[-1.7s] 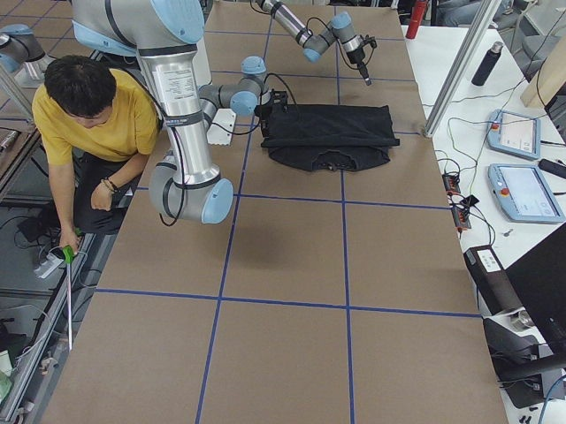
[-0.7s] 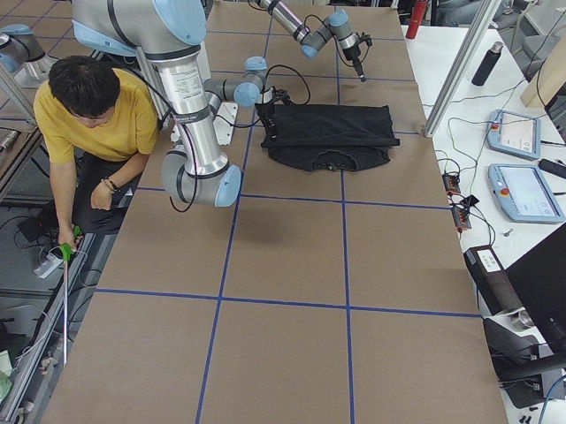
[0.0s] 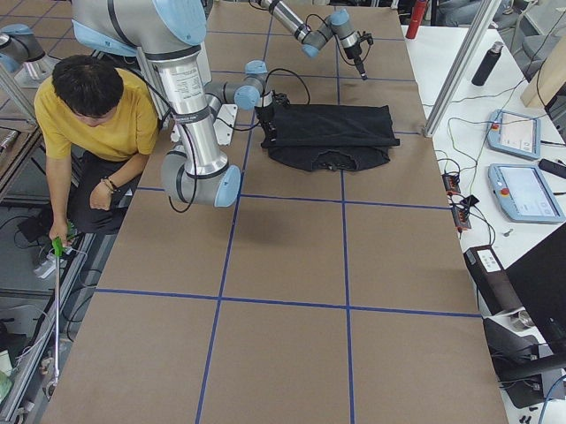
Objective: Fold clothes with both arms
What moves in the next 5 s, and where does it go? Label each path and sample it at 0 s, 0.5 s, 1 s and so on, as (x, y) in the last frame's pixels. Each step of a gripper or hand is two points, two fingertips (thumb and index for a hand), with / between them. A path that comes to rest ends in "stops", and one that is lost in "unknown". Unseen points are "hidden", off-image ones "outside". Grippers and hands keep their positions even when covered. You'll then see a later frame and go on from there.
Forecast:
hand on the left: (65, 246)/(57, 246) (69, 224)/(60, 225) (72, 206)/(64, 207) (78, 218)/(71, 218) (84, 229)/(77, 229) (86, 232)/(79, 232) (84, 229)/(77, 229) (85, 228)/(78, 228) (86, 229)/(79, 229) (86, 231)/(79, 232) (86, 235)/(78, 236)
robot's right gripper: (268, 139)/(273, 145) (271, 142)/(271, 142) (269, 145)/(269, 145) (258, 153)/(258, 153) (259, 152)/(260, 155) (267, 148)/(262, 156) (272, 147)/(263, 155) (272, 147)/(264, 155) (271, 150)/(261, 158) stops

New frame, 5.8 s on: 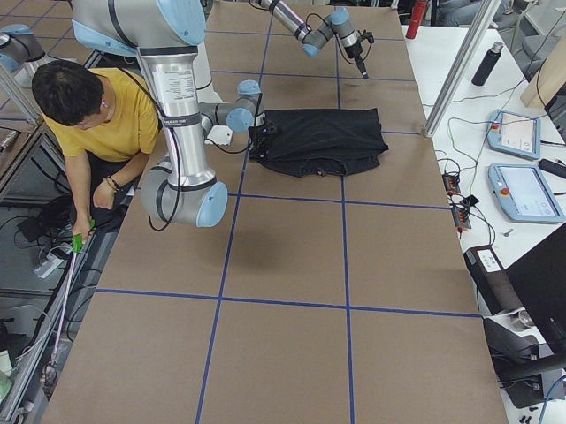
hand on the left: (85, 241)/(77, 242) (74, 222)/(68, 223) (69, 201)/(64, 201) (75, 173)/(68, 173) (81, 151)/(74, 150) (85, 141)/(79, 140) (87, 141)/(81, 140) (88, 141)/(81, 140) outside outside outside
hand on the right: (93, 203)/(97, 208) (93, 203)/(97, 207) (88, 200)/(92, 207) (76, 194)/(77, 207) (70, 183)/(71, 197) (73, 169)/(74, 179) (73, 169)/(74, 179) (75, 165)/(75, 175) (80, 156)/(77, 163) (79, 156)/(75, 163) (76, 159)/(72, 166)
robot's left gripper: (362, 73)/(365, 79) (362, 73)/(365, 79) (355, 71)/(359, 74) (317, 76)/(323, 73) (275, 94)/(285, 91) (255, 105)/(263, 104) (248, 109)/(255, 109) (251, 111)/(253, 111) (251, 105)/(252, 105) (257, 94)/(257, 94) (299, 83)/(299, 83)
robot's right gripper: (265, 159)/(263, 161) (262, 156)/(262, 157) (260, 152)/(260, 153) (258, 151)/(257, 152) (257, 150)/(256, 150) (256, 148)/(256, 149) (256, 148)/(255, 148) (256, 147)/(255, 148) (256, 146)/(255, 147) (260, 138)/(259, 138) (300, 132)/(300, 133)

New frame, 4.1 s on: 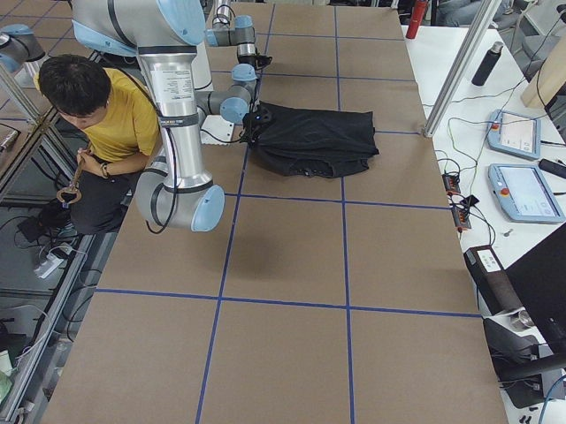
black T-shirt: (312, 140) (321, 138) (331, 137) (341, 135) (347, 135) stops
hand on the left: outside outside outside outside (66, 217)/(56, 217) (66, 213)/(57, 213) (67, 208)/(57, 208) (73, 205)/(63, 205) (82, 205)/(73, 205) outside outside
hand on the right: (81, 154)/(78, 160) (78, 156)/(75, 164) (75, 161)/(72, 168) (78, 181)/(80, 187) (80, 194)/(85, 198) (82, 194)/(86, 199) (84, 194)/(88, 199) (86, 194)/(91, 199) (89, 193)/(94, 199) outside outside
robot's left gripper: (251, 102)/(251, 102) (266, 91)/(266, 91) (309, 82)/(309, 82) (342, 85)/(343, 85) (372, 87)/(372, 87) (384, 77)/(394, 75) (381, 68)/(390, 66) (364, 47)/(363, 51) (353, 12)/(348, 20) outside outside
robot's right gripper: (255, 145)/(255, 145) (266, 136)/(265, 137) (314, 133)/(313, 133) (355, 137)/(354, 138) (378, 147)/(377, 147) (402, 133)/(390, 142) (412, 131)/(398, 144) (405, 177)/(396, 197) (394, 244)/(394, 272) (353, 282)/(355, 314) (320, 265)/(319, 296)

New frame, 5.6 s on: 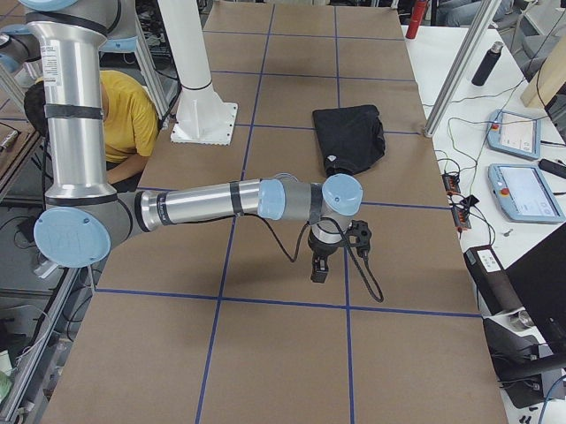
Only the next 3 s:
robot's right gripper: (315, 249)/(315, 278) (317, 242)/(319, 271) (322, 228)/(325, 257) (322, 222)/(327, 251) (315, 212)/(320, 241) stops

